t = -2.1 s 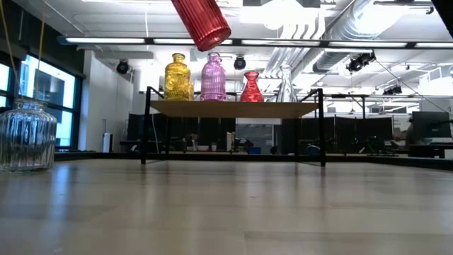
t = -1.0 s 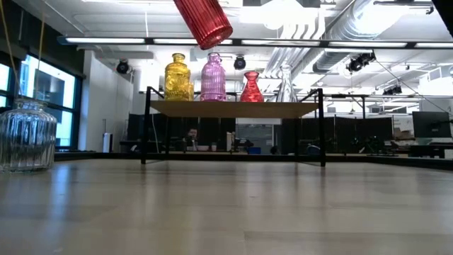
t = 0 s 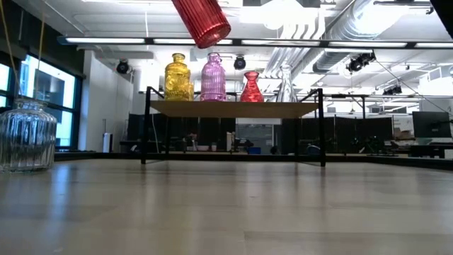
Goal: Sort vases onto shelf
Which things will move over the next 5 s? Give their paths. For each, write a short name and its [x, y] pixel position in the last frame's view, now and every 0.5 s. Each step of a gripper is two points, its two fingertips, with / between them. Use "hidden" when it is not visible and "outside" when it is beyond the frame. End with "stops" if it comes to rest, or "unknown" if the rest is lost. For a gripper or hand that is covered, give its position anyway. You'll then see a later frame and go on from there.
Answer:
red ribbed glass vase: [199, 13] [198, 13] [197, 15] [198, 19] [206, 22] [222, 21] [239, 22] [248, 36] [249, 57] [226, 94] [203, 130]
robot's right gripper: outside outside outside outside outside outside/[203, 2] outside [245, 15]/[245, 17] [248, 31]/[249, 31] [246, 36]/[246, 36] [237, 18]/[237, 19]

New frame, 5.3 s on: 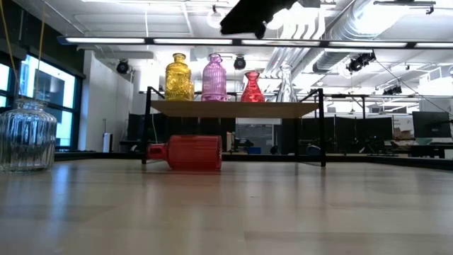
red ribbed glass vase: [189, 152] [191, 152] [193, 152] [191, 152] [189, 152] [188, 152] [188, 152] [188, 152] [188, 152] [188, 152] [205, 153]
robot's right gripper: [221, 25]/[221, 31] [205, 111]/[207, 112] [198, 118]/[201, 120] [196, 117]/[199, 119] [184, 118]/[188, 120] [157, 86]/[160, 87] [143, 55]/[147, 60] [154, 77]/[156, 82] [154, 86]/[155, 87] [160, 124]/[162, 123] [176, 141]/[178, 141]

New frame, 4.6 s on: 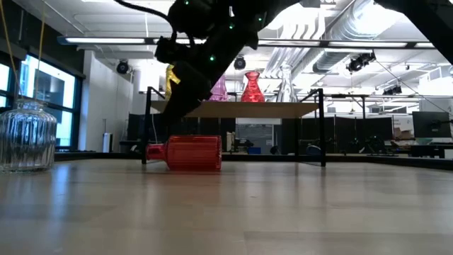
red ribbed glass vase: [188, 152] [210, 153] [221, 152] [226, 153] stops
robot's right gripper: [163, 125]/[165, 124] [179, 143]/[181, 143] [189, 145]/[190, 144] [189, 137]/[190, 137] [199, 140]/[202, 137] [205, 136]/[208, 132] [211, 129]/[214, 126] [213, 130]/[216, 128] [232, 136]/[234, 133] [251, 141]/[251, 137] [240, 139]/[240, 138]

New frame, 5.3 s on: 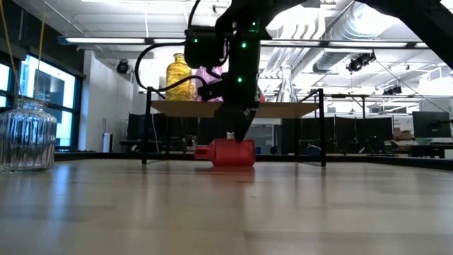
robot's right gripper: [239, 142]/[239, 142] [235, 142]/[235, 142] [206, 129]/[206, 129] [206, 131]/[203, 129] [202, 132]/[193, 126] [209, 154]/[200, 145] [208, 149]/[201, 139] [199, 149]/[194, 140] [200, 151]/[195, 143] [203, 158]/[198, 150] [208, 168]/[202, 160]

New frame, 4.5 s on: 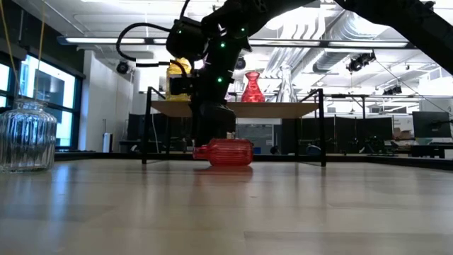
robot's left gripper: outside outside outside outside [138, 2]/outside [144, 54]/[146, 49] [183, 94]/[186, 88] [194, 128]/[200, 126] [194, 143]/[200, 143] [197, 146]/[204, 145] [207, 148]/[214, 145]
robot's right gripper: [203, 158]/[198, 150] [208, 168]/[202, 160] [212, 167]/[207, 158] [235, 170]/[229, 159] [294, 157]/[288, 151] [280, 80]/[286, 81] [274, 53]/[285, 55] [275, 59]/[284, 60] stops

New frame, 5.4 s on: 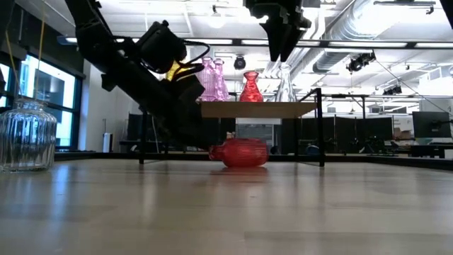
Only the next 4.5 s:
red ribbed glass vase: [241, 152] [243, 153] [244, 153] [251, 153] stops
robot's left gripper: [211, 148]/[217, 144] [210, 147]/[217, 144] [213, 141]/[221, 138] [229, 149]/[237, 146] [229, 133]/[237, 128] [218, 48]/[222, 38] [196, 14]/[198, 1] outside outside outside
robot's right gripper: [274, 62]/[282, 62] [274, 61]/[282, 62] [274, 61]/[282, 62] [274, 61]/[282, 62] [272, 60]/[275, 63] [257, 58]/[258, 63] [262, 87]/[244, 91] [259, 119]/[240, 120] [258, 138]/[238, 138] [253, 138]/[238, 138]

